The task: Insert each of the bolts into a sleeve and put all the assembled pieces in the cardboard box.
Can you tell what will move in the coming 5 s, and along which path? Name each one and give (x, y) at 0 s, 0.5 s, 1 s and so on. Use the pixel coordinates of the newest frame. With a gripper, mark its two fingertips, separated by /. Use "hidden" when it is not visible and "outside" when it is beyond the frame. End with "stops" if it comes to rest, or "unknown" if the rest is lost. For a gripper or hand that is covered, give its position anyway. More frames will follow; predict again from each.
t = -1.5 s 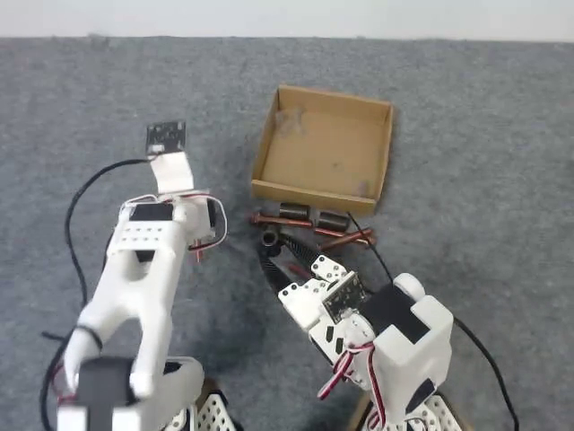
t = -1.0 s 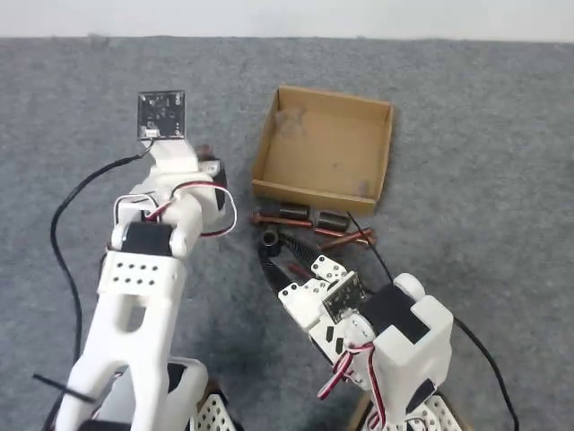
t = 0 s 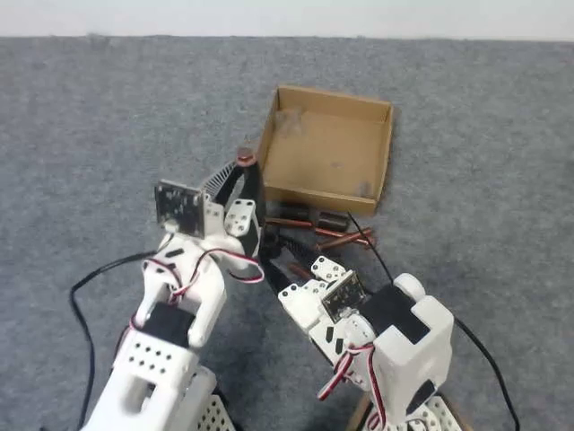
copper bolt: (248, 169) (253, 182) (259, 195) (265, 207) (266, 216) (268, 225) (273, 232) (280, 238) (280, 237) (283, 236) (292, 228)
black sleeve: (270, 242) hidden hidden hidden hidden hidden hidden (280, 240) (280, 239) (283, 237) (292, 228)
left gripper: (239, 164)/(253, 166) (245, 177)/(259, 180) (251, 191)/(265, 194) (257, 204)/(271, 207) (259, 213)/(272, 218) (260, 223)/(274, 228) (263, 229)/(278, 235) (267, 233)/(283, 241) (262, 227)/(289, 237) (234, 212)/(253, 217) (185, 214)/(193, 214)
right gripper: (261, 248)/(279, 238) (261, 248)/(279, 238) (261, 248)/(279, 238) (261, 248)/(279, 238) (263, 247)/(280, 237) (265, 246)/(282, 236) (267, 244)/(285, 234) (271, 243)/(289, 232) (271, 243)/(289, 232) (274, 242)/(293, 231) (282, 233)/(302, 222)

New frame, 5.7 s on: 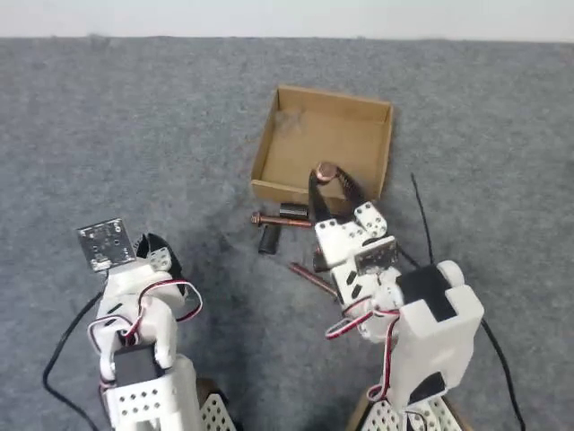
copper bolt: (326, 178) (321, 129) (308, 102) (325, 120) (354, 141) (360, 154) (369, 160) (370, 165) (371, 171) stops
black sleeve: (325, 177) (321, 127) (308, 100) hidden hidden hidden hidden hidden (372, 165) stops
right gripper: (313, 176)/(337, 170) (310, 123)/(332, 112) (300, 102)/(318, 94) (317, 118)/(334, 112) (345, 136)/(363, 133) (350, 149)/(368, 146) (359, 154)/(378, 152) (371, 148)/(391, 147) (383, 143)/(405, 143) (415, 136)/(437, 137) (419, 154)/(440, 153)

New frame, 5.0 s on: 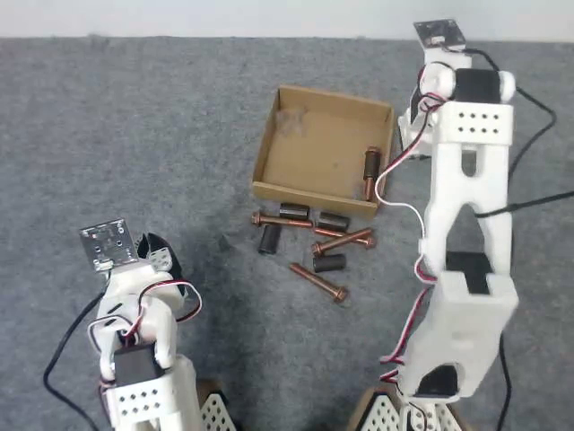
left gripper: (143, 235)/(151, 234) (143, 235)/(151, 234) (143, 235)/(151, 234) (143, 235)/(151, 234) (146, 235)/(153, 234) (155, 233)/(161, 232) stops
right gripper: (419, 154)/(440, 153) (415, 196)/(435, 187) (383, 241)/(398, 226) (352, 280)/(361, 259) (328, 288)/(328, 263) (329, 277)/(329, 252) (331, 272)/(330, 253) (336, 270)/(340, 253) (341, 268)/(351, 253) (373, 269)/(389, 261) (403, 290)/(421, 286)

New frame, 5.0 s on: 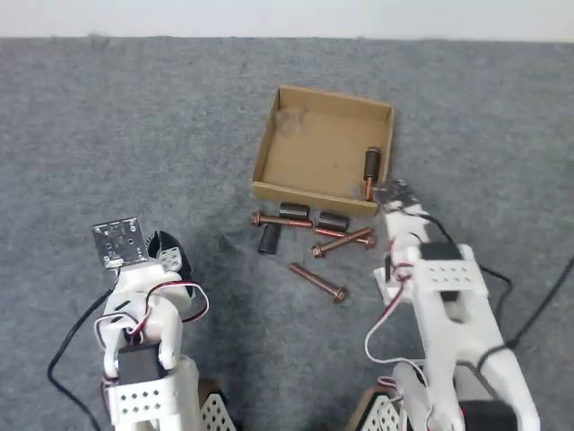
copper bolt: (318, 282) (318, 282) (318, 282) (318, 282) (318, 282) (318, 282) (318, 282) (321, 272) (312, 287) hidden (202, 277)
left gripper: (155, 233)/(161, 232) (163, 237)/(170, 237) (180, 238)/(189, 239) (213, 242)/(226, 251) (255, 251)/(266, 271) (294, 255)/(295, 282) (308, 258)/(304, 286) (314, 267)/(313, 277) (310, 281)/(308, 292) (212, 274)/(223, 278) (197, 271)/(209, 274)
right gripper: (403, 290)/(421, 286) (423, 294)/(441, 290) stops

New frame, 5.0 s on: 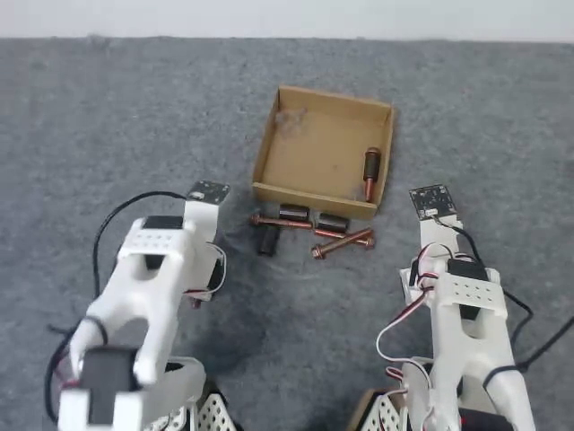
copper bolt: (202, 277) (211, 279) (210, 278) (210, 277) (213, 276) (190, 277) (163, 286) (163, 286) stops
black sleeve: hidden hidden hidden hidden hidden hidden hidden (448, 169) (391, 136) (370, 123) (311, 160)
left gripper: (197, 271)/(209, 274) (206, 273)/(218, 276) (207, 268)/(219, 272) (207, 264)/(220, 268) (210, 261)/(222, 265) (186, 263)/(197, 264) (155, 274)/(168, 272) (155, 273)/(168, 271) (155, 273)/(168, 271) (156, 268)/(169, 267) (156, 268)/(169, 267)
right gripper: (425, 292)/(443, 288) (425, 292)/(443, 288) (425, 292)/(443, 288) (425, 292)/(443, 288) (425, 292)/(443, 288) (427, 283)/(445, 280) (434, 226)/(452, 224) (438, 172)/(457, 171) (382, 141)/(401, 136) (361, 127)/(380, 121) (302, 165)/(320, 158)

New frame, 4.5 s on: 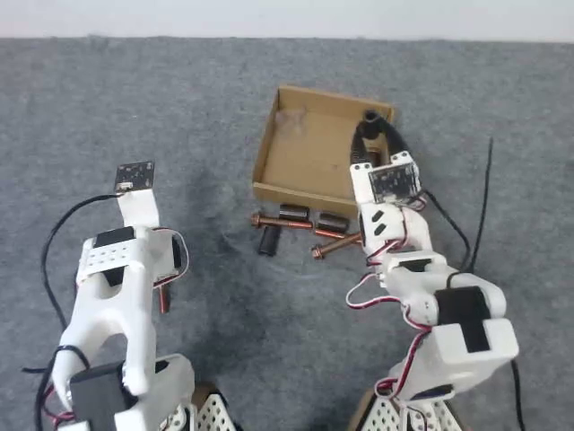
copper bolt: (163, 281) (163, 281) (163, 281) (163, 281) hidden hidden hidden (166, 135) (241, 164) (265, 181) (260, 190)
black sleeve: (370, 123) (311, 160) (291, 201) (295, 215) (296, 217) (294, 218) (284, 225) (274, 233) (274, 233) hidden (274, 233)
left gripper: (156, 268)/(169, 267) (156, 268)/(169, 267) (156, 268)/(169, 267) (156, 268)/(169, 267) (156, 239)/(169, 239) (157, 203)/(170, 203) (156, 167)/(170, 167) (155, 131)/(170, 131) (233, 160)/(247, 162) (257, 176)/(272, 179) (252, 185)/(266, 189)
right gripper: (361, 127)/(380, 121) (302, 165)/(320, 158) (283, 208)/(301, 198) (286, 221)/(305, 212) (286, 223)/(306, 213) (285, 224)/(304, 214) (275, 232)/(294, 222) (265, 241)/(284, 230) stops

